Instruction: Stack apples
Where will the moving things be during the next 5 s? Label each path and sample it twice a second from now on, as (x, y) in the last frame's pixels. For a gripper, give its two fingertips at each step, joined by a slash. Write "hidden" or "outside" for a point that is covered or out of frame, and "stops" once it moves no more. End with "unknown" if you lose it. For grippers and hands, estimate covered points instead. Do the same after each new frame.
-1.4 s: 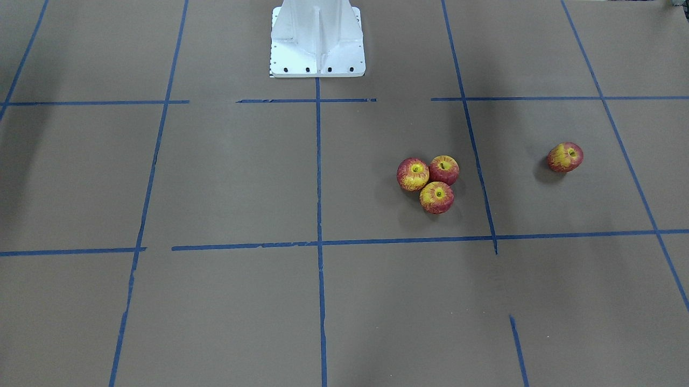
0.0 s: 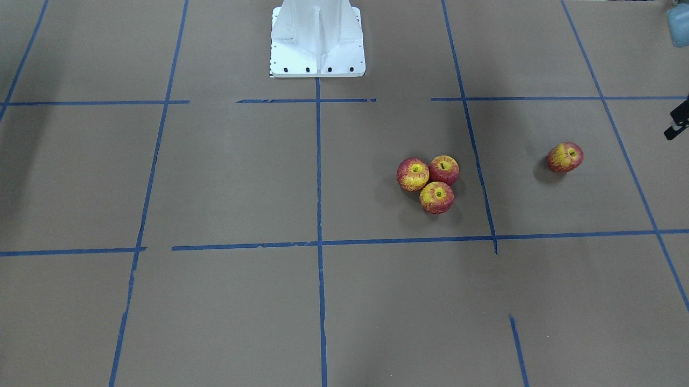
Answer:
red-yellow apple: (565, 157) (565, 157) (565, 157) (565, 157) (565, 157) (565, 157) (564, 157) (563, 157) (523, 153) (478, 150) (459, 152)
robot's left gripper: outside/(668, 138) (638, 159)/(602, 158) (599, 162)/(566, 162) (592, 162)/(560, 162) (588, 161)/(555, 161) (579, 159)/(547, 159) (571, 157)/(541, 157) (564, 156)/(539, 155) (544, 146)/(519, 146) (492, 147)/(467, 153) (448, 148)/(424, 156)

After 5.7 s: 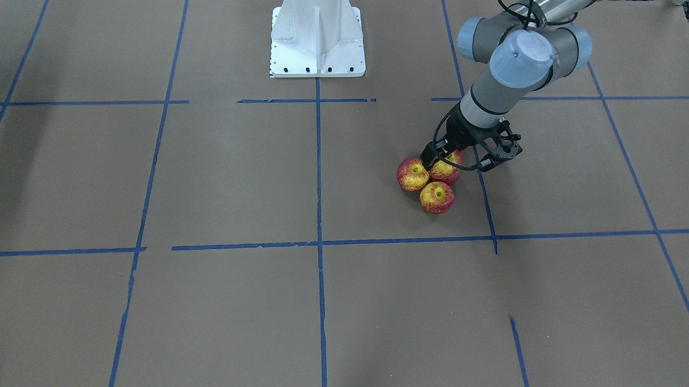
robot's left gripper: (447, 157)/(424, 168) (448, 160)/(425, 171) (446, 160)/(423, 171) (445, 161)/(422, 172) (446, 162)/(423, 174) (446, 162)/(423, 174) (448, 161)/(421, 174) (454, 161)/(425, 176) (495, 168)/(464, 181) (610, 173)/(569, 176) outside

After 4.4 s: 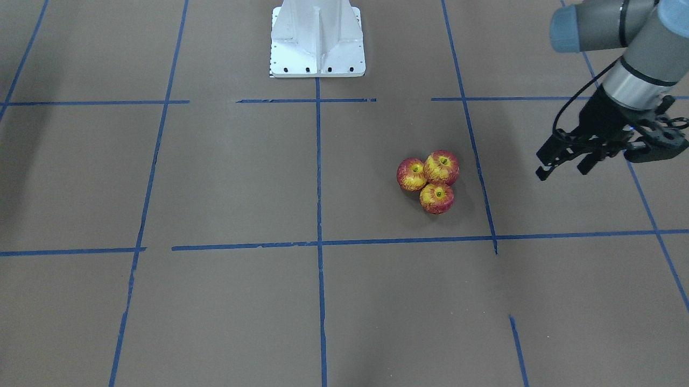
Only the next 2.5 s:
robot's left gripper: (577, 174)/(539, 178) outside/(665, 153) outside outside stops

